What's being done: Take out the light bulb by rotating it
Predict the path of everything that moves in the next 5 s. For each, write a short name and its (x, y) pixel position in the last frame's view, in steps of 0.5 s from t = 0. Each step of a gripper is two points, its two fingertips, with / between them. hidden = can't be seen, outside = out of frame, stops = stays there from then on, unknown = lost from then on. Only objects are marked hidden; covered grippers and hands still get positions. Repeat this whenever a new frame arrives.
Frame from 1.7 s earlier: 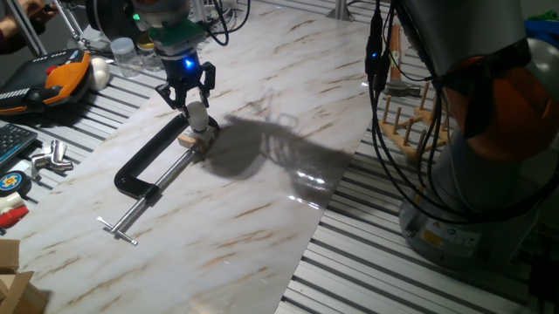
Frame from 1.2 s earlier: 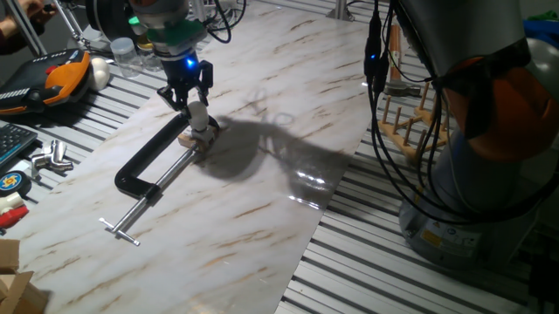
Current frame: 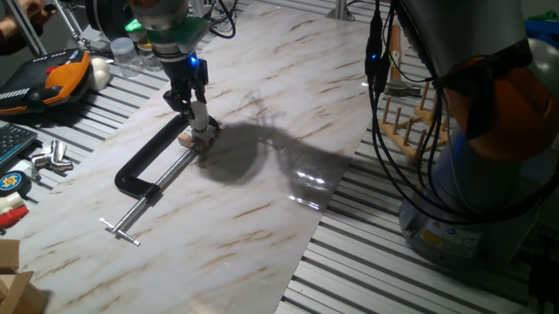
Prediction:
gripper: (190, 115)/(200, 103) (191, 115)/(199, 102) (192, 115)/(198, 102) (193, 115)/(196, 102) (193, 115)/(196, 102) (193, 115)/(196, 102) (193, 115)/(196, 102) (193, 116)/(196, 102) (191, 114)/(195, 100) (186, 113)/(196, 94) (180, 112)/(199, 88)

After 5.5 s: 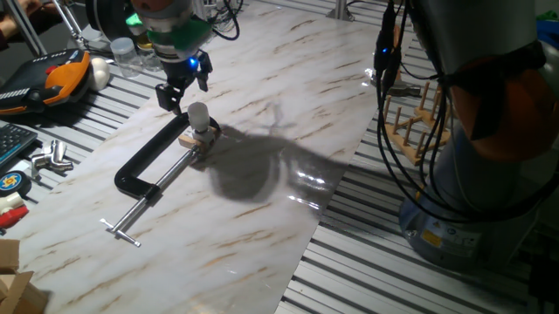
gripper: (178, 111)/(202, 89) (176, 111)/(205, 92) (179, 110)/(205, 97) (179, 108)/(206, 99) (178, 106)/(206, 100) (178, 105)/(207, 102) (180, 103)/(208, 104) (181, 102)/(208, 105) (183, 101)/(207, 107) (181, 96)/(208, 108) (183, 95)/(206, 110)

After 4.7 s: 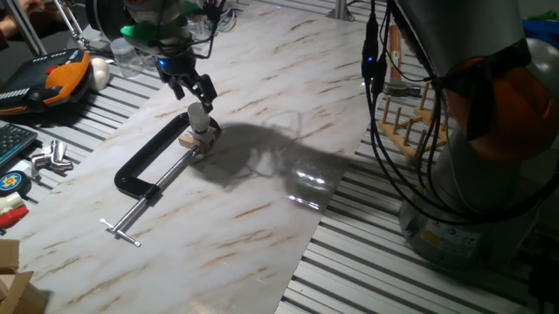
gripper: (182, 96)/(207, 108) (184, 95)/(205, 110) (187, 94)/(202, 112) (190, 93)/(199, 114) (194, 96)/(196, 114) (196, 96)/(194, 114) (199, 92)/(191, 115) (200, 92)/(194, 116) (201, 98)/(196, 116) stops

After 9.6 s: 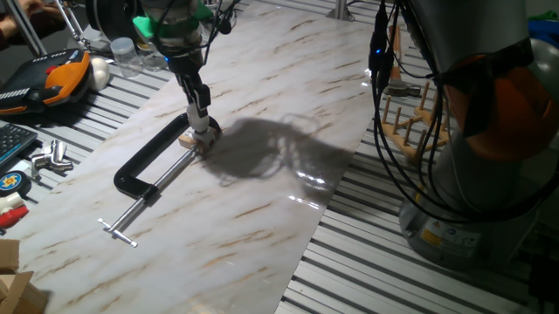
white light bulb: (198, 118) (198, 118) (198, 118) (196, 115) (196, 111) (201, 101) (208, 94) (215, 90) (220, 89) (224, 87) (228, 84)
gripper: (194, 103)/(202, 113) (193, 103)/(203, 112) (192, 103)/(204, 112) (189, 101)/(202, 109) (188, 96)/(202, 104) (193, 85)/(207, 92) (201, 80)/(216, 86) (207, 78)/(223, 83) (212, 79)/(229, 82) (215, 77)/(232, 80) (219, 73)/(236, 76)

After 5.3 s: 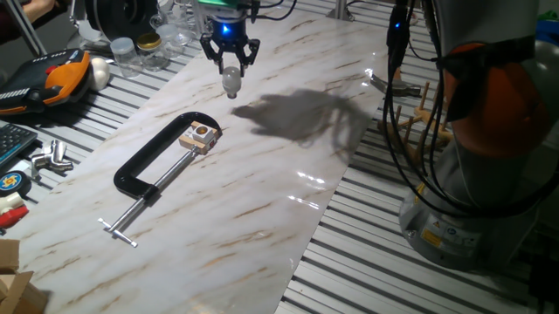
white light bulb: (231, 82) (234, 80) (237, 82) (238, 83) (238, 85) (238, 87) (239, 88) (241, 91) (260, 88) (257, 82) (255, 80)
gripper: (222, 72)/(239, 74) (225, 70)/(242, 72) (228, 72)/(245, 74) (230, 73)/(246, 75) (230, 75)/(246, 76) (229, 76)/(246, 78) (229, 78)/(245, 80) (227, 79)/(247, 81) (224, 78)/(249, 81) (222, 78)/(246, 81) (221, 83)/(233, 84)

